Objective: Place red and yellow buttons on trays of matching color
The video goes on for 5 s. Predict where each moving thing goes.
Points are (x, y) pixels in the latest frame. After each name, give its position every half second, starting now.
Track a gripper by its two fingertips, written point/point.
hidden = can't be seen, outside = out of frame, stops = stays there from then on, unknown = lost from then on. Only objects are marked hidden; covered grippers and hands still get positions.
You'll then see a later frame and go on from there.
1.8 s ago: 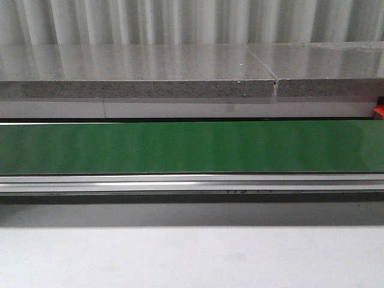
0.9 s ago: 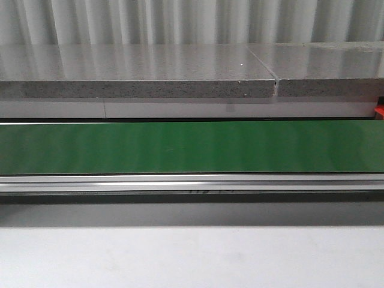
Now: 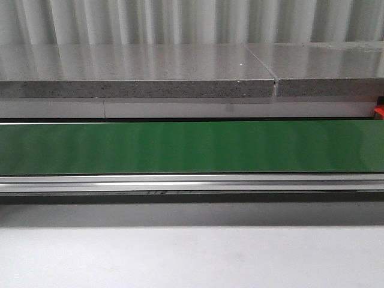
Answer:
yellow push button: hidden hidden hidden hidden (1, 129) (12, 125) (28, 125) (47, 125) (66, 124) (86, 124) (105, 124)

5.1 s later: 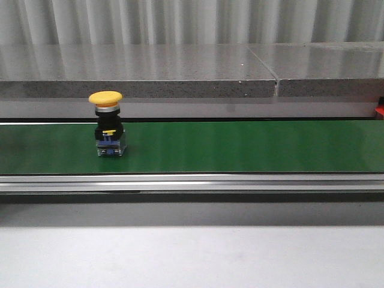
yellow push button: (109, 124) (129, 124) (147, 124) (166, 123) (186, 123) (206, 123) (226, 123) (247, 122) (268, 122) (289, 122) (298, 114)
red push button: hidden hidden (1, 129) (13, 126) (24, 124) (40, 122) (59, 122) (79, 122) (99, 121) (119, 121) (138, 121)
robot's right gripper: outside outside outside outside outside outside outside (383, 4)/outside (291, 69)/(337, 71) (270, 107)/(300, 106) (283, 99)/(307, 99)

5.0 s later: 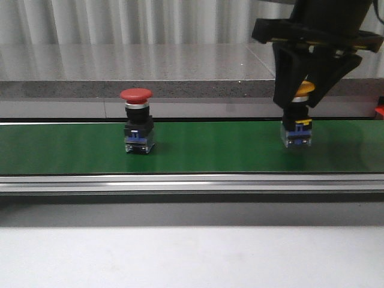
red push button: (138, 121) (154, 121) (172, 121) (190, 121) (209, 120) (231, 120) (253, 120) (272, 120) (292, 119) (324, 102) (368, 68)
robot's right gripper: (283, 99)/(307, 99) outside outside outside outside outside outside (353, 72)/outside (286, 101)/(322, 99) (290, 97)/(309, 95) (375, 51)/outside

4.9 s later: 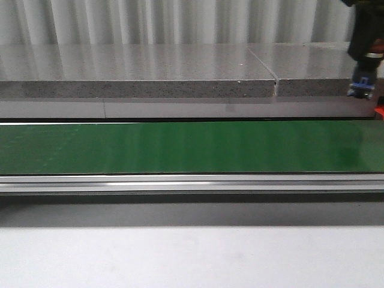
robot's right gripper: (352, 52)/(373, 53) outside outside outside outside outside (381, 20)/(381, 20) outside outside stops

